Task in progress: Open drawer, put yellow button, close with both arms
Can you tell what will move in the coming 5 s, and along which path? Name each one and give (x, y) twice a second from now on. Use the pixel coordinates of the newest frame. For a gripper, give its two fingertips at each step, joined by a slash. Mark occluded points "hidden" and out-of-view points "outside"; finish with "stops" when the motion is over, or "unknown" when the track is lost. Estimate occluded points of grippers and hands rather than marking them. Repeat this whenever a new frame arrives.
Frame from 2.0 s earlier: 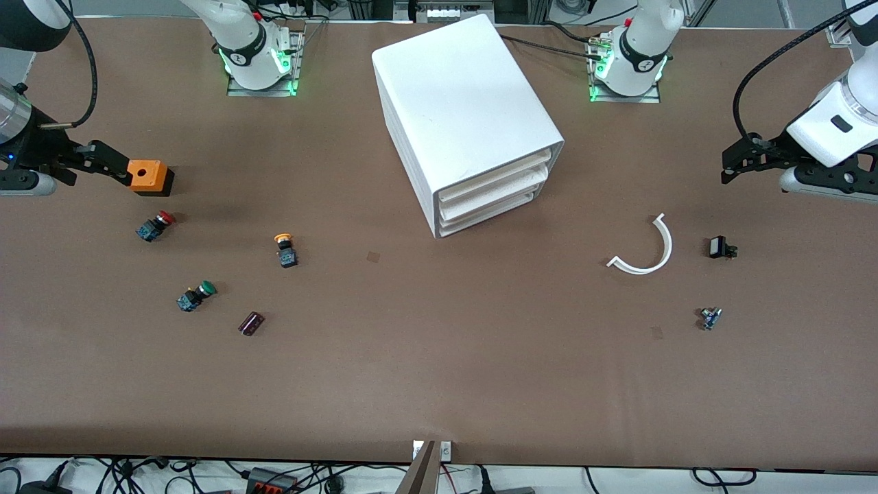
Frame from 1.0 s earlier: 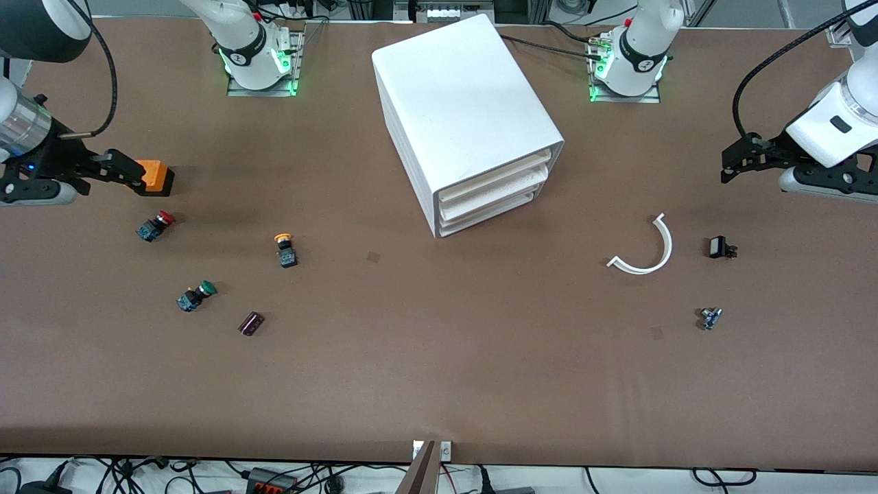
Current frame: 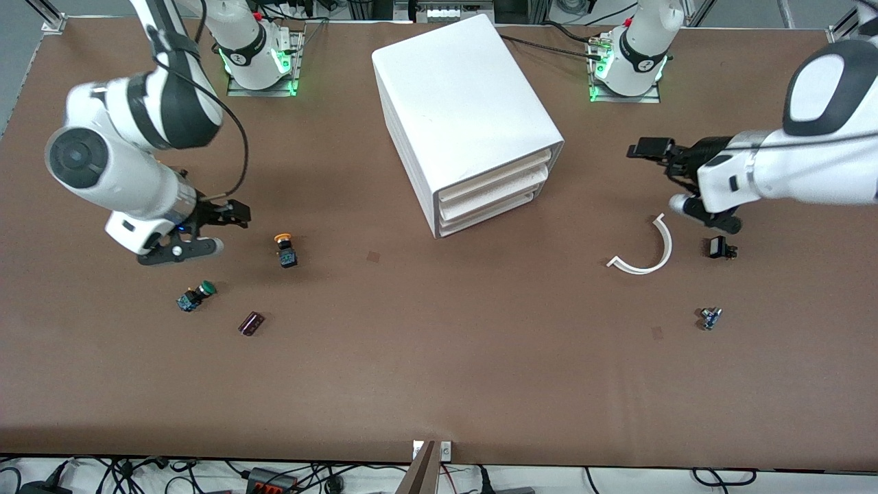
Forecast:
yellow push button: (285, 250) (285, 250) (285, 250) (285, 250) (285, 251) (286, 254) (292, 274) (349, 260) (422, 233) (474, 212) (495, 212)
white cabinet drawer: (490, 172) (490, 172) (490, 172) (490, 172) (490, 172) (491, 174) (501, 188) (510, 202) stops
robot's left gripper: (628, 152)/(662, 169) (576, 179)/(592, 200) (544, 175)/(550, 197) (527, 163)/(529, 180) (522, 156)/(523, 170) (521, 163)/(521, 167) (535, 193)/(536, 197) (558, 222)/(559, 229) (575, 220)/(584, 242) (615, 219)/(641, 237) (674, 231)/(722, 246)
robot's right gripper: (199, 232)/(243, 225) (237, 250)/(276, 241) (262, 260)/(298, 250) (269, 256)/(302, 245) (278, 254)/(293, 248) (271, 268)/(287, 262) (278, 278)/(296, 270) (338, 265)/(356, 254) (410, 235)/(429, 227) (465, 214)/(483, 205) (484, 216)/(502, 207)

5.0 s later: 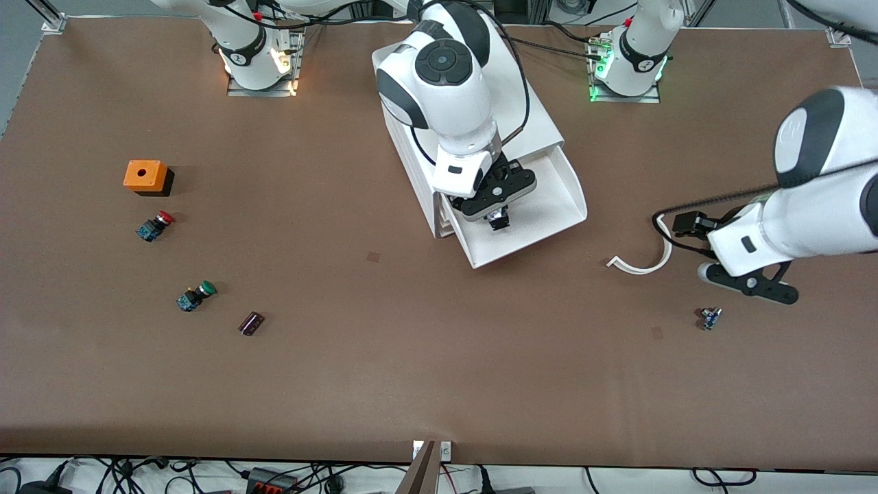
yellow push button: (497, 213) (501, 210) (504, 207) (501, 207) (501, 207) (501, 207) (501, 207) (498, 202) (484, 176) hidden hidden
white cabinet drawer: (512, 206) (512, 206) (512, 206) (512, 206) (512, 206) (512, 206) (512, 206) (509, 202) (496, 182) (491, 174) (490, 172)
robot's left gripper: (679, 232)/(728, 246) (727, 239)/(788, 251) (714, 243)/(774, 248) (714, 244)/(774, 248) (705, 244)/(763, 244) (622, 274)/(669, 262) (554, 287)/(594, 273) (518, 261)/(556, 247) (498, 221)/(538, 211) (486, 202)/(525, 193) (482, 195)/(522, 187)
robot's right gripper: (485, 216)/(502, 208) (493, 209)/(510, 200) (490, 213)/(508, 203) (482, 218)/(523, 197) (419, 236)/(468, 220) (303, 271)/(352, 269) (184, 286)/(232, 290) (143, 277)/(192, 284) (54, 237)/(106, 246) (21, 210)/(79, 213) (38, 200)/(93, 203)

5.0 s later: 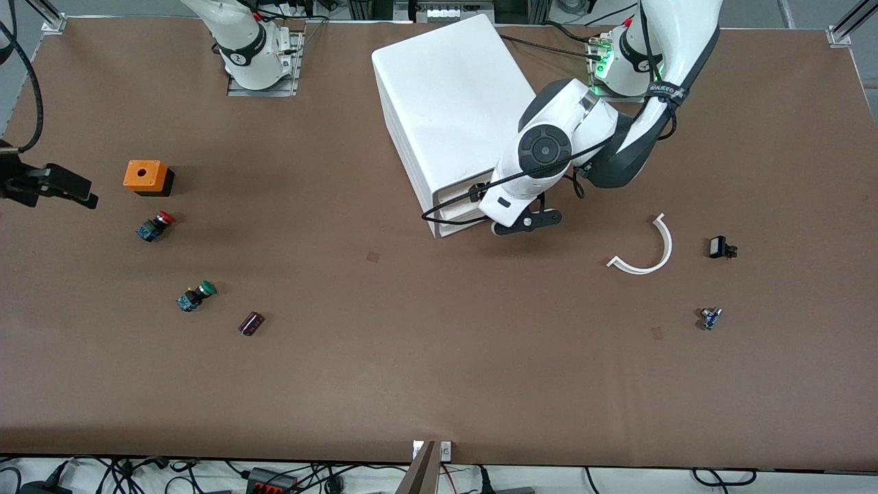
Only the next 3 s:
robot's left gripper: (482, 196)/(522, 187) (479, 191)/(519, 183) (520, 215)/(563, 208) (618, 237)/(668, 238) (714, 212)/(771, 219) (732, 189)/(787, 194) (726, 181)/(781, 188)
robot's right gripper: (37, 202)/(92, 204) (54, 175)/(107, 177) stops

